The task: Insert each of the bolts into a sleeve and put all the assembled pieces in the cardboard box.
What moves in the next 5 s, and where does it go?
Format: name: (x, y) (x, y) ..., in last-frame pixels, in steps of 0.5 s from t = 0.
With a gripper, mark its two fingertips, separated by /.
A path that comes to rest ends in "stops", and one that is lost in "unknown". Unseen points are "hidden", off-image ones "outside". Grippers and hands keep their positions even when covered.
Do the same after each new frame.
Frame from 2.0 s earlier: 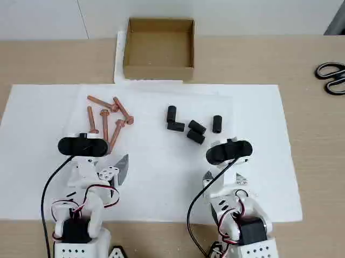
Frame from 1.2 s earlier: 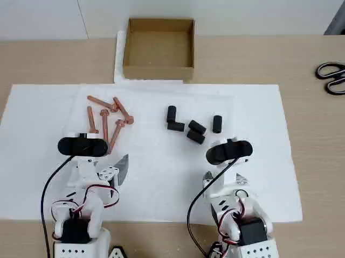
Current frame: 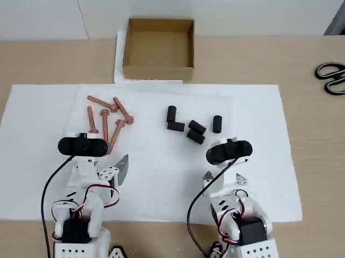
left gripper: (101, 152)/(128, 154) (101, 152)/(128, 154) (101, 152)/(128, 154) (101, 152)/(128, 154) (101, 152)/(128, 154) (102, 152)/(130, 154) (76, 146)/(106, 147) (50, 140)/(85, 139) (41, 139)/(81, 136) (42, 141)/(81, 138) (46, 143)/(83, 139)
right gripper: (209, 171)/(232, 167) (209, 171)/(232, 167) (209, 171)/(232, 167) (209, 171)/(232, 167) (209, 172)/(232, 167) (210, 173)/(233, 169) (230, 156)/(255, 154) (266, 134)/(297, 136) (282, 125)/(317, 128) (264, 124)/(296, 130) (248, 136)/(275, 141)

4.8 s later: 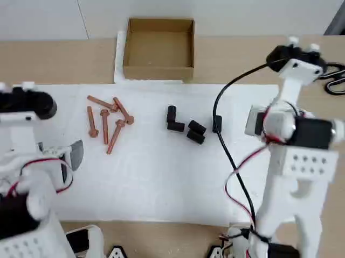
black cylindrical sleeve: (217, 124) (217, 124) (217, 124) (217, 124) (217, 124) (217, 124) (217, 124) (218, 125) (220, 125) (220, 129) (220, 133)
left gripper: (43, 142)/(81, 140) (52, 143)/(86, 138) stops
right gripper: (253, 124)/(283, 131) (240, 154)/(263, 157) (238, 154)/(260, 157) (244, 147)/(267, 150) (244, 128)/(269, 131) (218, 116)/(242, 116) (209, 120)/(231, 118) (210, 124)/(232, 123) (212, 126)/(233, 126) (214, 130)/(231, 130) (215, 133)/(229, 133)

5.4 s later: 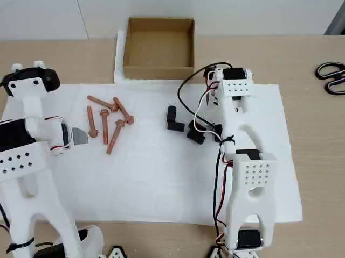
black cylindrical sleeve: (218, 133) (220, 129) (222, 126) (222, 128) stops
copper-colored bolt: (105, 126) (105, 126) (105, 126) (105, 126) (105, 126) (105, 126) (108, 125) (111, 125) (112, 122) (103, 107) (103, 99)
left gripper: (54, 145)/(88, 141) (58, 142)/(90, 138) (67, 138)/(97, 135) (91, 128)/(116, 129) (93, 124)/(114, 125) (98, 123)/(117, 124) (102, 124)/(120, 124) (107, 124)/(120, 124) (108, 119)/(116, 119) (99, 104)/(107, 104) (99, 98)/(108, 98)
right gripper: (213, 133)/(224, 133) (215, 129)/(225, 129) (216, 126)/(227, 126) (216, 128)/(227, 128) stops

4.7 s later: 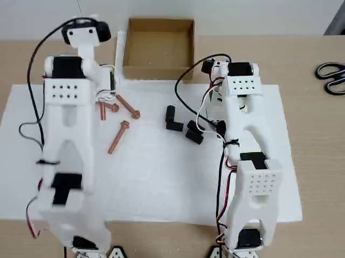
black cylindrical sleeve: (221, 128) (226, 130) (226, 134) hidden (205, 149) (207, 149) (209, 149) (212, 148) (212, 148) (210, 148) (209, 148)
copper-colored bolt: (102, 101) (104, 97) (113, 94) (147, 92) (179, 99) (193, 106) (198, 108) (203, 111) (205, 118) (204, 127) (204, 129)
left gripper: (98, 98)/(107, 98) (100, 98)/(109, 98) (109, 99)/(118, 100) (142, 96)/(152, 98) (175, 102)/(184, 105) (188, 108)/(198, 111) (194, 111)/(203, 113) (199, 113)/(208, 116) (200, 120)/(210, 123) (200, 128)/(209, 132) (199, 129)/(209, 132)
right gripper: (216, 128)/(226, 128) (219, 130)/(232, 129) (219, 133)/(233, 132) (215, 141)/(228, 138) (204, 147)/(216, 144) (200, 149)/(212, 145) (203, 149)/(215, 145) stops

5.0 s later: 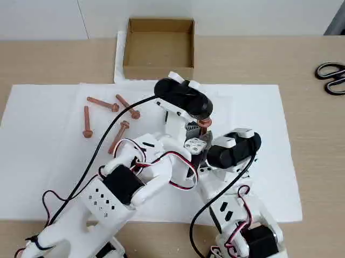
black cylindrical sleeve: (209, 148) (203, 147) (203, 146) (203, 147) (206, 137) hidden hidden hidden hidden hidden hidden
copper-colored bolt: (204, 129) (202, 132) (201, 137) (202, 142) (206, 132) (211, 94) hidden hidden hidden hidden hidden
brown cardboard box: (159, 49) (159, 49) (159, 49) (159, 49) (159, 49) (159, 49) (159, 49) (159, 49) (159, 49) (160, 48) (172, 45)
left gripper: (199, 129)/(209, 132) (197, 132)/(208, 135) (193, 135)/(209, 141) (175, 129)/(199, 139) (135, 130)/(161, 140) (105, 134)/(131, 142) (95, 142)/(122, 148) (89, 146)/(116, 150) (87, 148)/(114, 152) stops
right gripper: (203, 149)/(216, 145) (197, 150)/(209, 145) (196, 150)/(209, 145) (196, 150)/(209, 145) (200, 136)/(212, 133) (203, 94)/(217, 90) (184, 22)/(196, 19) (175, 28)/(185, 25) (173, 42)/(184, 39) (175, 47)/(189, 43) (182, 35)/(200, 31)

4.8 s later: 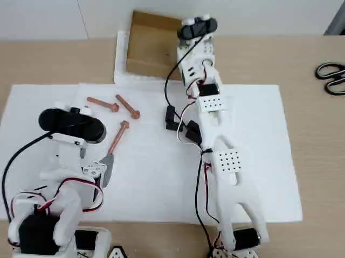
brown cardboard box: (162, 46) (187, 44) (203, 41) (205, 40) stops
left gripper: (85, 149)/(112, 152) (85, 149)/(112, 152) (83, 149)/(111, 152) (76, 150)/(107, 152) (64, 161)/(97, 163) (63, 167)/(96, 169) (84, 155)/(113, 158) (98, 162)/(123, 166) stops
right gripper: (181, 41)/(197, 37) (184, 25)/(205, 22) (192, 18)/(217, 14) (206, 21)/(238, 18) (224, 54)/(263, 52) (233, 99)/(273, 98) (224, 133)/(254, 131) (220, 162)/(245, 159) (219, 165)/(243, 162) stops

